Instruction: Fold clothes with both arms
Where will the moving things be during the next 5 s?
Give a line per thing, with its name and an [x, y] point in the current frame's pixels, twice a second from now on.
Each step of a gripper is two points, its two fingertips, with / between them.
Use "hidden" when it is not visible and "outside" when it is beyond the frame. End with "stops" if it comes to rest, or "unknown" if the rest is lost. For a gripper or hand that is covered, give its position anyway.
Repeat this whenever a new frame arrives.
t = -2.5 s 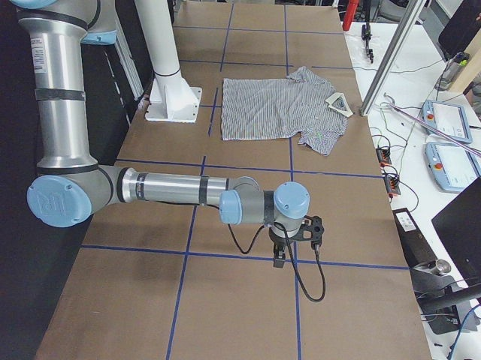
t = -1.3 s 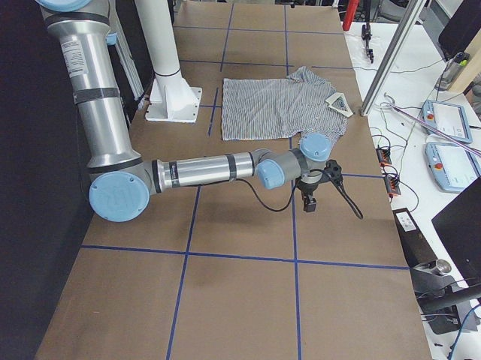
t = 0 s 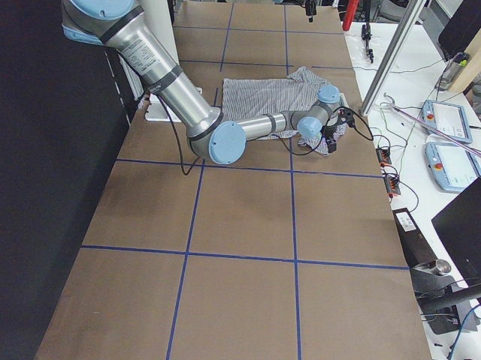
robot's right gripper: [324, 137]/[330, 152] [324, 144]/[329, 157] [324, 145]/[329, 156] [323, 147]/[328, 157] [324, 151]/[327, 156] [326, 150]/[326, 150] [323, 130]/[323, 130] [319, 115]/[319, 115] [319, 118]/[319, 118] [317, 114]/[317, 114] [315, 111]/[316, 114]

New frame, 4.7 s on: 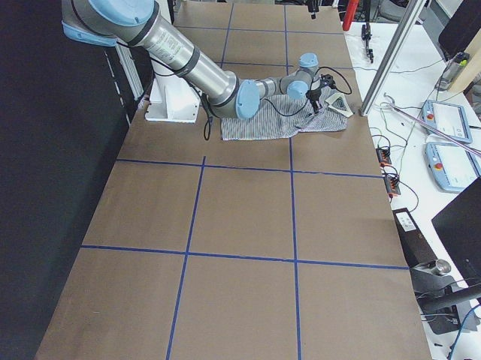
robot's left gripper: [317, 14]/[314, 21] [317, 15]/[315, 21] [314, 26]/[314, 33] [302, 56]/[305, 64] [301, 62]/[304, 70] [301, 64]/[303, 72] [302, 66]/[304, 72] [303, 69]/[304, 72] [305, 68]/[305, 69] [310, 75]/[310, 75] [316, 87]/[316, 87]
robot's right gripper: [316, 113]/[316, 113] [315, 110]/[318, 115] [323, 104]/[329, 116] [321, 109]/[324, 123] [316, 115]/[318, 131] [316, 115]/[317, 131] [316, 116]/[317, 131] [316, 116]/[317, 132] [316, 117]/[317, 133] [316, 122]/[318, 138] [316, 126]/[318, 142]

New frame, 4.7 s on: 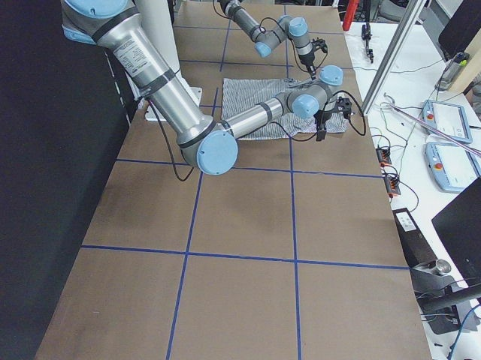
robot's left gripper: [313, 80]/[313, 80] [315, 87]/[317, 90] [308, 79]/[311, 87] [287, 67]/[289, 74] [270, 61]/[270, 68] [267, 61]/[267, 68] [267, 61]/[267, 68] [267, 61]/[267, 68] [267, 61]/[267, 68] [266, 62]/[266, 69] [246, 72]/[248, 79]
robot's right gripper: [316, 124]/[318, 140] [316, 127]/[318, 143] [312, 127]/[314, 143] [280, 128]/[278, 143] [243, 126]/[240, 140] [227, 129]/[225, 143] [225, 132]/[222, 145] [225, 132]/[223, 144] [225, 136]/[224, 140] [225, 137]/[225, 137] [227, 131]/[226, 131]

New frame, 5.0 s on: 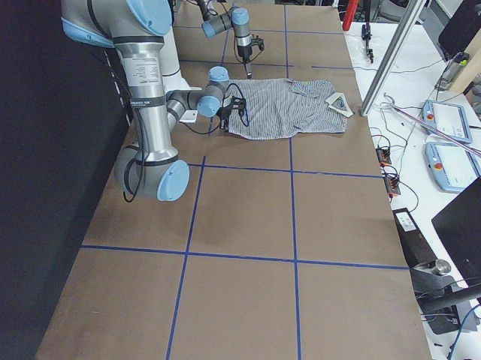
striped polo shirt: [283, 107] [283, 107] [283, 107] [283, 107] [283, 107] [283, 107] [283, 107] [283, 107] [274, 107] [263, 107] [258, 107]
robot's left gripper: [248, 71]/[250, 79] [230, 72]/[233, 80] [224, 74]/[227, 82] [222, 76]/[224, 84] [223, 79]/[224, 86] [225, 81]/[226, 86] [226, 82]/[226, 84] [226, 83]/[227, 83] [225, 77]/[225, 77] [212, 70]/[213, 70] [208, 63]/[208, 63]
robot's right gripper: [227, 131]/[226, 132] [227, 129]/[227, 130] [228, 128]/[228, 128] [229, 128]/[229, 128] [229, 128]/[229, 128] [229, 128]/[229, 129] [229, 128]/[229, 129] [229, 128]/[229, 128] [225, 124]/[225, 124] [201, 121]/[200, 121] [191, 113]/[191, 114]

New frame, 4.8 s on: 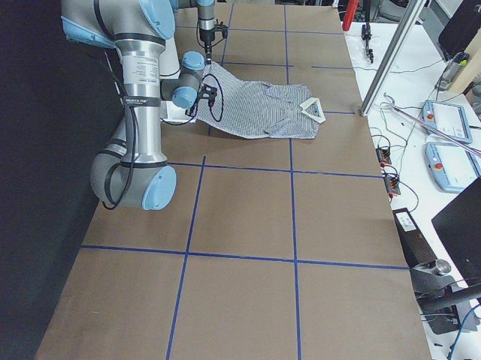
striped polo shirt: [256, 107] [262, 107] [268, 107] [274, 108] [281, 109] [284, 110] stops
robot's left gripper: [209, 63]/[209, 63] [212, 62]/[212, 62] [240, 63]/[240, 63] [263, 66]/[263, 66] [285, 70]/[285, 70] [293, 72]/[293, 72] [298, 72]/[298, 72] [300, 73]/[300, 73] [298, 70]/[301, 74] [294, 64]/[299, 70] [290, 63]/[295, 68]
robot's right gripper: [189, 114]/[189, 114] [207, 112]/[207, 112] [247, 114]/[247, 115] [277, 116]/[277, 117] [303, 125]/[303, 125] [314, 133]/[314, 133] [315, 128]/[315, 129] [314, 126]/[314, 126] [312, 120]/[310, 131] [289, 118]/[287, 133] [268, 125]/[266, 140]

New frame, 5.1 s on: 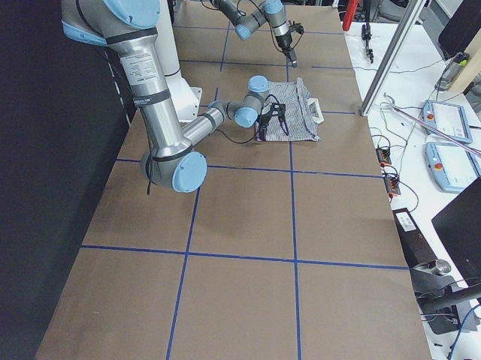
striped polo shirt: [287, 111] [287, 111] [287, 111] [287, 111] [282, 114] [276, 118] [259, 124] [236, 131] stops
robot's left gripper: [289, 63]/[295, 69] [288, 64]/[293, 69] [288, 65]/[293, 70] [287, 65]/[292, 71] [288, 66]/[293, 71] [288, 66]/[292, 71] [284, 68]/[289, 74] [280, 70]/[285, 75] [260, 84]/[265, 89] [242, 91]/[249, 97] [237, 92]/[244, 99]
robot's right gripper: [266, 126]/[263, 141] [261, 128]/[258, 142] [259, 135]/[258, 143] [259, 136]/[258, 142] [261, 138]/[261, 139] [252, 140]/[252, 140] [207, 142]/[207, 143] [185, 134]/[185, 135] [211, 118]/[206, 130] [231, 109]/[224, 124] [235, 107]/[227, 123]

